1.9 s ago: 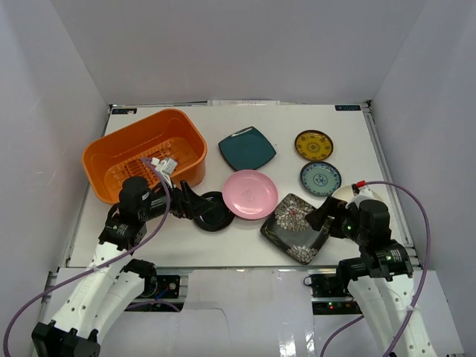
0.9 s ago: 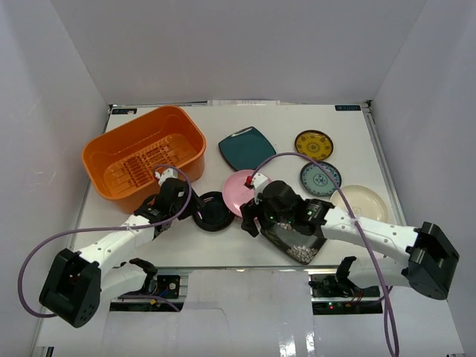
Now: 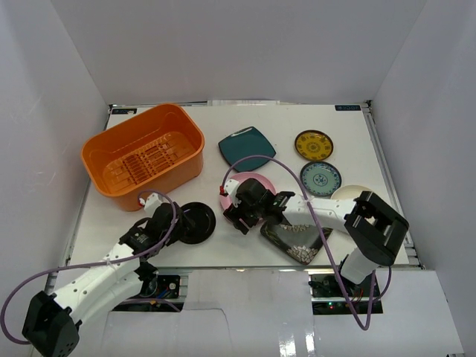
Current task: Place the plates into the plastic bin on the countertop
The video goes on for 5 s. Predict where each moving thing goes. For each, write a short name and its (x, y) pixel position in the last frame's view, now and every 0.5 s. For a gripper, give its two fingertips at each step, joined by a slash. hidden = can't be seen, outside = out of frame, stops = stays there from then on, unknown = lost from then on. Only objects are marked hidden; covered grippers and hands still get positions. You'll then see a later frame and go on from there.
small black round plate: (194, 223) (195, 221) (197, 219) (199, 213) (191, 146) (181, 151) (170, 160) (161, 166) hidden hidden (163, 169)
pink round plate: (248, 197) (249, 196) (251, 196) (246, 188) (255, 164) (225, 147) (192, 130) (165, 122) (164, 141) (166, 155) (166, 155)
robot's left gripper: (178, 232)/(193, 222) (170, 240)/(182, 228) (177, 231)/(179, 229) (179, 219)/(180, 219) (168, 151)/(169, 151) (137, 151)/(138, 150) (134, 174)/(144, 161) (90, 124)/(107, 103) (137, 145)/(156, 134) (165, 162)/(178, 156) (241, 221)/(257, 221)
robot's right gripper: (235, 226)/(245, 211) (232, 227)/(242, 212) (235, 221)/(240, 211) (233, 201)/(234, 201) (248, 187)/(248, 187) (229, 182)/(229, 182) (181, 152)/(181, 152) (155, 143)/(155, 142) (142, 161)/(148, 151) (191, 136)/(192, 134) (292, 191)/(294, 191)

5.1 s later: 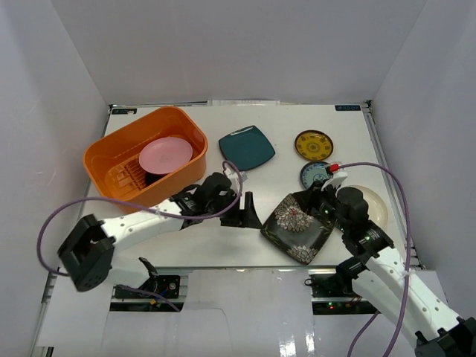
black square floral plate: (297, 229) (297, 229) (293, 231) (253, 170) (186, 146) (159, 154) (157, 159) (154, 159) stops
teal square plate: (247, 148) (247, 148) (247, 148) hidden (247, 148) (247, 148) (247, 148) (248, 145) (270, 141) (269, 165) (264, 161)
robot's left gripper: (244, 225)/(261, 225) (266, 218)/(279, 220) (270, 222)/(270, 222) (228, 178)/(228, 178) (143, 148)/(143, 148) (143, 171)/(143, 171) (134, 176)/(147, 157) (130, 159)/(145, 142) (217, 161)/(233, 157) (238, 172)/(252, 167) (246, 163)/(246, 163)
robot's right gripper: (293, 194)/(295, 193) (288, 210)/(292, 208) (286, 204)/(294, 201) (290, 172)/(306, 169) (270, 168)/(286, 169) (260, 165)/(272, 174) (261, 150)/(268, 160) (264, 153)/(264, 154) (294, 146)/(294, 147) (292, 171)/(293, 171) (290, 171)/(293, 177)

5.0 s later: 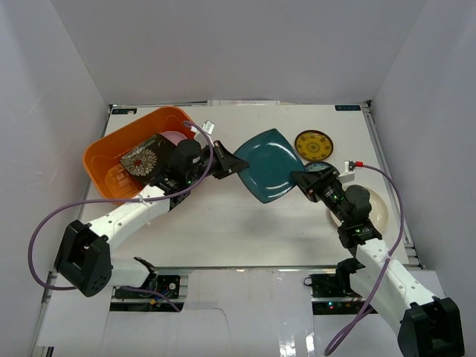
teal square plate: (269, 165) (221, 126) (153, 143) (154, 154) (156, 158) (157, 158) (157, 158) (157, 158) hidden hidden hidden
cream round plate: (358, 211) (358, 211) (358, 211) (358, 211) (358, 211) (358, 211) (363, 197) (296, 148) (204, 138) (154, 148) (153, 154)
robot's left gripper: (246, 163)/(246, 163) (199, 130)/(200, 130) (134, 148)/(134, 148) (134, 174)/(143, 157) (141, 153)/(155, 139) (203, 169)/(217, 171) (236, 205)/(253, 210) (190, 157)/(204, 170) (175, 150)/(193, 157) (172, 150)/(192, 156) (187, 152)/(208, 154)
robot's right gripper: (291, 172)/(293, 176) (287, 176)/(295, 180) (288, 190)/(301, 192) (295, 190)/(312, 195) (353, 198)/(356, 201) (372, 222)/(385, 243) (379, 218)/(380, 219) (350, 156)/(350, 156) (189, 106)/(189, 105) (175, 141)/(176, 141) (177, 147)/(191, 145)

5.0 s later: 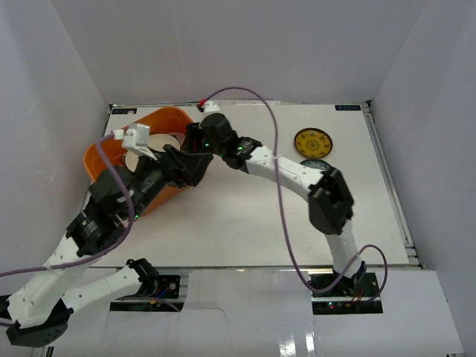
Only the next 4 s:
blue patterned plate: (315, 176) (315, 176) (315, 176) (320, 179) (254, 154) (179, 159) (151, 156) (151, 152) (151, 152)
yellow patterned plate: (313, 144) (313, 144) (313, 144) (321, 137) (292, 100) (199, 123) (165, 140) (152, 150) (151, 150)
robot's left gripper: (192, 152)/(214, 154) (261, 193)/(278, 192) (294, 182)/(310, 179) (302, 175)/(302, 175) (206, 128)/(206, 128) (136, 163)/(136, 163) (119, 172)/(133, 152) (118, 142)/(135, 127) (164, 154)/(179, 156)
robot's right gripper: (184, 145)/(197, 143) (331, 137)/(341, 144) (328, 145)/(334, 151) (336, 144)/(336, 144) (302, 101)/(302, 101) (212, 115)/(212, 115) (182, 136)/(182, 136) (164, 143)/(185, 143) (261, 167)/(282, 158)

